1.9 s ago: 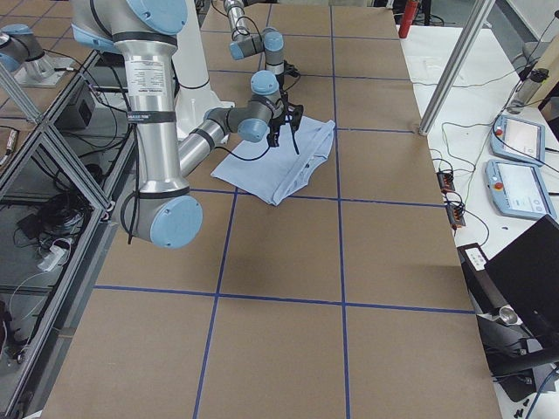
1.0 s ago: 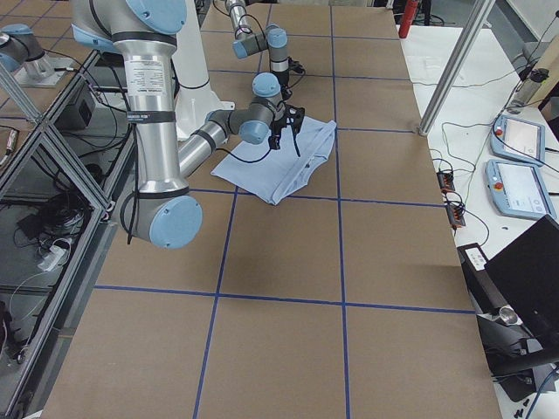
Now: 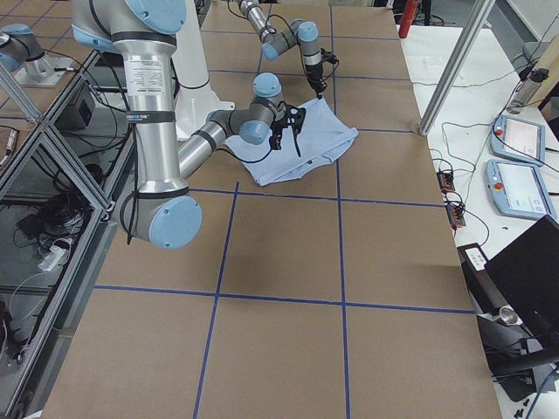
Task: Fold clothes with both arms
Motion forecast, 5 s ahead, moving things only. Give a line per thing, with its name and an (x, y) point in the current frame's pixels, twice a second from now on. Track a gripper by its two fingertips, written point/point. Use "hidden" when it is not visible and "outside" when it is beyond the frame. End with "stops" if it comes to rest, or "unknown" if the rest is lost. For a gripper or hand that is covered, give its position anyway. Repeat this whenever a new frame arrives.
light blue shirt: (294, 141) (314, 134) (319, 134) stops
robot's left gripper: (319, 99)/(319, 99) (352, 102)/(353, 102) (368, 109)/(368, 109) (372, 107)/(373, 109) (370, 93)/(374, 101) (350, 72)/(354, 81) (335, 57)/(339, 65) (330, 59)/(334, 67) (324, 65)/(327, 73) stops
robot's right gripper: (285, 129)/(279, 148) (286, 129)/(280, 149) (288, 131)/(282, 150) (290, 132)/(284, 151) (294, 131)/(289, 150) (294, 126)/(293, 142) (285, 126)/(289, 139) (279, 133)/(284, 145) (276, 141)/(281, 152) (275, 145)/(279, 156) (274, 149)/(279, 159)

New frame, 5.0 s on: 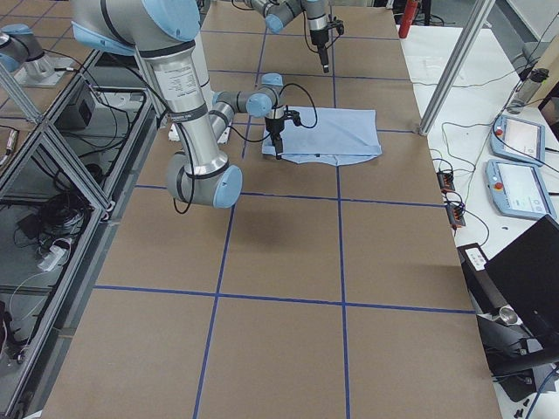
robot's left gripper: (323, 66)/(326, 73) (323, 66)/(326, 73) (323, 67)/(326, 74) (323, 67)/(326, 75) (323, 67)/(326, 75) (318, 69)/(321, 77) (293, 86)/(301, 93) (266, 102)/(275, 110) (263, 105)/(271, 113) (265, 108)/(269, 113) (266, 110)/(267, 111)
robot's right gripper: (274, 149)/(279, 160) (277, 152)/(281, 162) (279, 153)/(283, 163) (284, 160)/(288, 170) (290, 163)/(294, 173) (294, 143)/(298, 155) (290, 123)/(293, 137) stops

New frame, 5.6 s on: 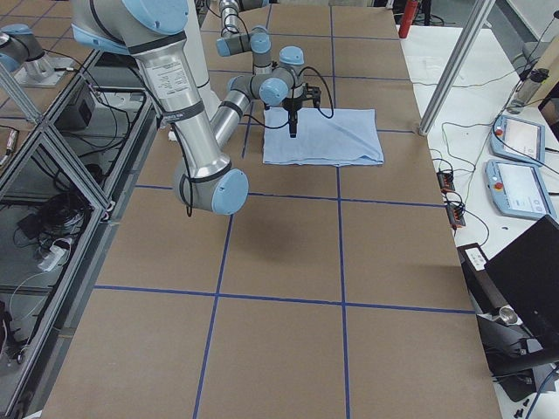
robot's right gripper: (292, 122)/(292, 137) (282, 126)/(277, 140) (273, 132)/(263, 145) (271, 141)/(261, 153) (272, 145)/(261, 157) (271, 146)/(261, 157) (271, 147)/(262, 157) (270, 148)/(264, 155) (270, 147)/(267, 150) (270, 145)/(270, 146) (264, 134)/(263, 135)

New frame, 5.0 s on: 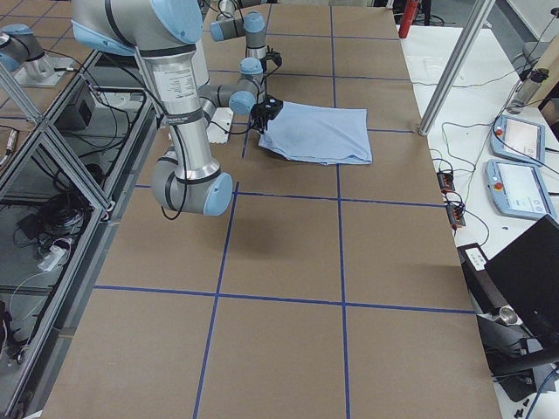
light blue shirt: (315, 134) (304, 132) (295, 130) (299, 131) (302, 131) (307, 132) (314, 132) (320, 132) stops
robot's left gripper: (261, 99)/(261, 100) (239, 84)/(239, 84) (250, 85)/(250, 85) (282, 88)/(283, 88) (292, 92)/(293, 93) (310, 96)/(310, 96) (336, 89)/(339, 91) (336, 82)/(344, 89) stops
robot's right gripper: (263, 133)/(262, 134) (243, 119)/(242, 120) (259, 123)/(258, 124) (284, 129)/(283, 130) (297, 129)/(296, 130) (319, 129)/(318, 130) (350, 136)/(346, 142) (357, 129)/(349, 143) (336, 129)/(330, 142) (325, 136)/(322, 147) (326, 143)/(325, 153)

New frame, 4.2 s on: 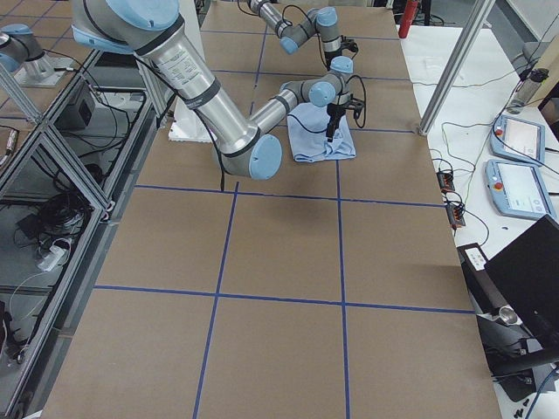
robot's left gripper: (334, 83)/(342, 89) (333, 82)/(341, 89) (333, 82)/(341, 89) (333, 82)/(341, 89) (333, 77)/(340, 84) (334, 46)/(337, 52) (342, 2)/(340, 12) outside outside outside outside
robot's right gripper: (328, 131)/(324, 143) (325, 139)/(323, 150) (327, 144)/(327, 155) (337, 149)/(337, 159) (358, 151)/(361, 162) (379, 167)/(385, 183) (376, 213)/(385, 238) (343, 257)/(347, 288) (313, 269)/(313, 302) (311, 267)/(310, 299) (315, 266)/(313, 297)

